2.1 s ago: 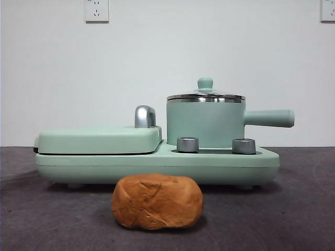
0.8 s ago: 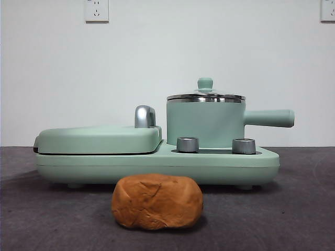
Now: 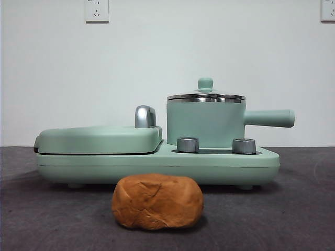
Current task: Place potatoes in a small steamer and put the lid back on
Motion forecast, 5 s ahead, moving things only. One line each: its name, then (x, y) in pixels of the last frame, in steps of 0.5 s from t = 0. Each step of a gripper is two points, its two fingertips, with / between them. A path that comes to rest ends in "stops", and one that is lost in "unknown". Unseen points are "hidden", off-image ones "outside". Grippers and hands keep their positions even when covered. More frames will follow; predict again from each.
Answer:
glass lid with green knob: (206, 93) (206, 93) (206, 93) (206, 93) (206, 93) (206, 93) (204, 86) (192, 58) (165, 28) (118, 20) (92, 13)
left gripper: outside (120, 16)/(137, 2) (172, 55)/(193, 45) (196, 69)/(219, 62) (198, 84)/(221, 80) (203, 88)/(218, 85) (208, 80)/(214, 77) (198, 48)/(203, 45) (171, 10)/(177, 9) (122, 0)/(130, 0) outside
right gripper: outside outside outside outside outside outside outside outside outside (254, 35)/(268, 48) (203, 99)/(218, 105)

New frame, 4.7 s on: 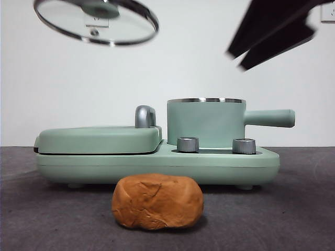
glass lid with green knob: (96, 18) (90, 10) (84, 3) (84, 3) (85, 4) (85, 4) (85, 4) (85, 4) (85, 4) (87, 7) (114, 27)
brown potato: (157, 202) (157, 202) (157, 203) (179, 145) (219, 63) (215, 73) (205, 95) hidden hidden hidden hidden
left gripper: (100, 0)/(110, 0) outside outside outside outside outside outside outside outside outside (120, 11)/(130, 11)
right gripper: (230, 55)/(242, 68) (185, 127)/(202, 129) (153, 193)/(171, 183) (178, 138)/(196, 132) (214, 55)/(237, 53) (210, 66)/(230, 64) (200, 94)/(216, 93) (200, 97)/(216, 97) (210, 35)/(235, 43) (251, 20)/(281, 32) (300, 51)/(327, 63)

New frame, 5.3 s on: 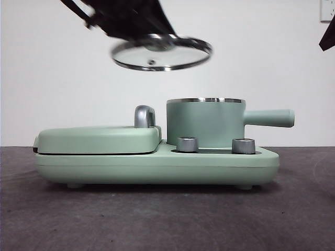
glass lid with green knob: (161, 52) (196, 71) (202, 82) (202, 90) (202, 91) (205, 91) stops
left gripper: (167, 39)/(176, 36) (201, 60)/(207, 57) (207, 74)/(213, 71) (207, 85)/(213, 82) (207, 86)/(213, 83) (210, 86)/(216, 83) (211, 87)/(217, 85) (203, 88)/(220, 86) (193, 73)/(214, 69) (164, 68)/(186, 60) (108, 79)/(134, 67)
right gripper: (321, 49)/(334, 62) (325, 55)/(334, 68) (326, 56)/(334, 69) (326, 56)/(334, 69) (327, 57)/(334, 70) (328, 57)/(334, 70) (330, 59)/(334, 72) (331, 61)/(334, 74) (331, 61)/(334, 74) (328, 65)/(334, 78) (287, 70)/(309, 82)

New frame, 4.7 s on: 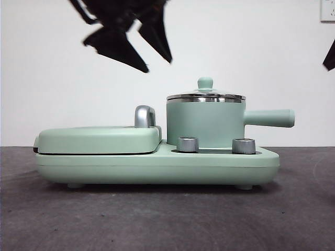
left gripper: (148, 71)/(171, 62) (83, 83)/(110, 70) (41, 64)/(67, 49) (41, 63)/(54, 53) (38, 59)/(42, 53) outside outside outside outside outside outside
right gripper: (326, 68)/(334, 81) (263, 71)/(292, 83) (234, 88)/(260, 98) (231, 77)/(245, 85) (228, 67)/(232, 72) (227, 63)/(230, 68) (226, 63)/(230, 68) (247, 52)/(251, 57) (272, 40)/(275, 45) outside outside

